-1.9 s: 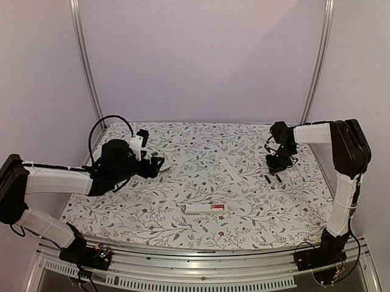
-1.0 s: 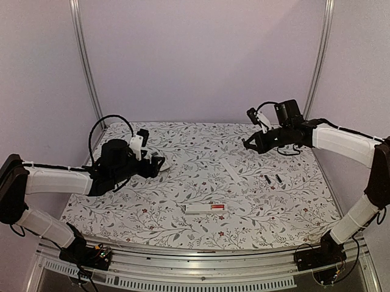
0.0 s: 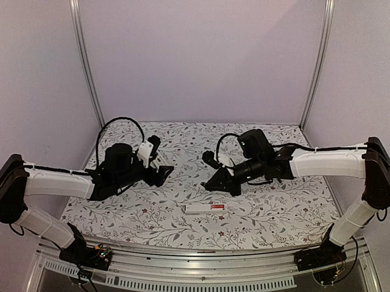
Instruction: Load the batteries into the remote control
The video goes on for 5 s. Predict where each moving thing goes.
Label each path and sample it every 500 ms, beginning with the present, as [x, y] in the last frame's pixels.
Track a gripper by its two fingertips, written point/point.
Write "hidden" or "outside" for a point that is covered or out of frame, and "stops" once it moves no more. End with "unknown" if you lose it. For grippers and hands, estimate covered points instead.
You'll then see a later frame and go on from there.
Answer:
small black battery: [204, 184] [206, 198] [208, 206] [211, 206] [211, 204] [210, 201] [210, 200] [210, 200] [210, 200] [212, 203] [213, 205]
robot's left gripper: [157, 157]/[173, 169] [168, 170]/[180, 185] [176, 179]/[184, 193] [192, 189]/[194, 203] [201, 196]/[201, 208] [207, 193]/[207, 203] [209, 197]/[209, 203] [209, 198]/[209, 203] [209, 200]/[209, 201] [208, 203]/[208, 204] [212, 206]/[212, 207]
robot's right gripper: [206, 188]/[206, 187] [210, 205]/[210, 204] [212, 208]/[212, 207] [214, 209]/[214, 208] [214, 204]/[214, 203] [213, 202]/[213, 202] [213, 202]/[213, 201] [214, 202]/[214, 201] [214, 202]/[214, 200] [224, 196]/[226, 186] [229, 194]/[235, 192]

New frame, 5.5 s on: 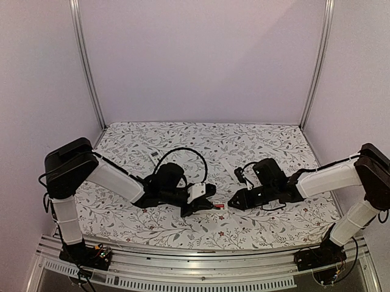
robot's right gripper: [228, 204]/[233, 204] [225, 205]/[228, 205] [225, 206]/[226, 206] [224, 206]/[226, 206] [222, 201]/[225, 200] [226, 204]/[227, 200] [223, 210]/[223, 205] [219, 210]/[219, 206] stops

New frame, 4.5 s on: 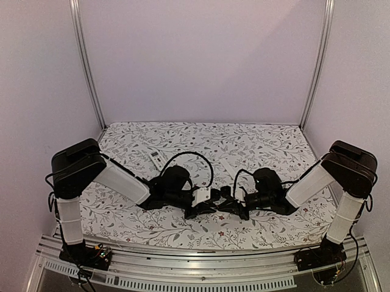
robot's left gripper: [215, 207]/[215, 211] [213, 206]/[213, 213] [211, 202]/[212, 206] [215, 204]/[215, 205] [214, 207]/[214, 208] [214, 207]/[214, 207] [214, 206]/[214, 206] stops
robot's right gripper: [219, 210]/[219, 208] [219, 209]/[219, 207] [219, 209]/[219, 207] [218, 208]/[219, 207] [218, 208]/[218, 207] [218, 209]/[218, 206] [218, 210]/[218, 206] [219, 210]/[219, 206] [222, 209]/[222, 205] [222, 197]/[223, 191] [228, 186]/[231, 179]

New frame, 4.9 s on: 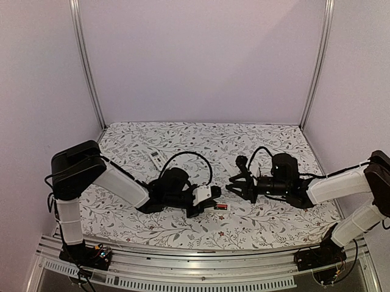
robot's left gripper: [216, 204]/[216, 205] [210, 194]/[210, 201] [210, 205]/[210, 207] [211, 208]/[211, 209] [213, 208]/[213, 210] [213, 207]/[212, 209] [215, 206]/[215, 207] [217, 206]/[217, 208] [218, 207]/[218, 207] [214, 178]/[216, 186] [180, 149]/[194, 162]
robot's right gripper: [227, 187]/[229, 180] [234, 188]/[239, 186] [232, 201]/[235, 202] [230, 207]/[233, 207] [230, 206]/[231, 207] [229, 206]/[232, 207] [229, 206]/[231, 206] [230, 206]/[231, 206] [230, 206]/[232, 207] [235, 181]/[241, 181] [227, 165]/[240, 163]

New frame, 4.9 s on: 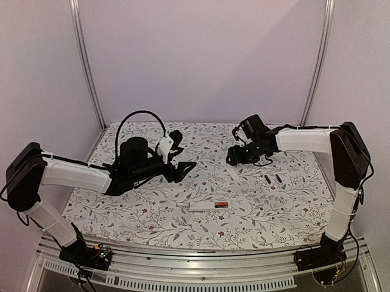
long white battery cover: [230, 170] [230, 170] [236, 177] [242, 184] [253, 200] stops
robot's left gripper: [182, 150]/[195, 163] [176, 147]/[191, 159] [175, 146]/[190, 158] [175, 146]/[190, 158] [173, 145]/[189, 158] stops
robot's right gripper: [227, 161]/[240, 160] [224, 175]/[234, 172] [229, 177]/[236, 175] [240, 190]/[245, 188] [253, 210]/[260, 208] [245, 183]/[250, 181] [217, 200]/[217, 200] [218, 202]/[218, 202] [219, 206]/[219, 206] [220, 183]/[223, 182] [246, 183]/[251, 181]

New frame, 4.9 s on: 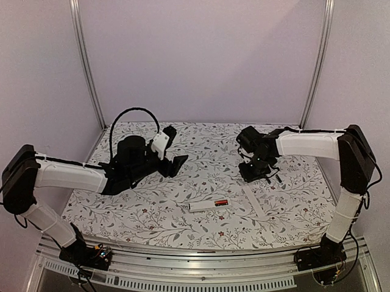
long white battery cover: [254, 201] [254, 201] [254, 201] [254, 201] [254, 201] [253, 198] [248, 189] [245, 179] [238, 173] [231, 170] [226, 166]
robot's left gripper: [171, 144]/[187, 157] [171, 144]/[187, 157] [171, 144]/[187, 157] [171, 144]/[187, 157] [171, 144]/[187, 157] [171, 144]/[187, 157] [195, 156]/[208, 167] [218, 158]/[230, 167] [225, 163]/[237, 170] [228, 161]/[236, 164] [227, 163]/[227, 163]
robot's right gripper: [245, 180]/[251, 178] [245, 185]/[250, 184] [245, 189]/[249, 188] [245, 188]/[247, 187] [246, 187]/[246, 187] [246, 181]/[246, 181] [243, 168]/[243, 168] [241, 155]/[241, 155] [237, 146]/[237, 146] [229, 147]/[229, 147] [224, 145]/[228, 144]

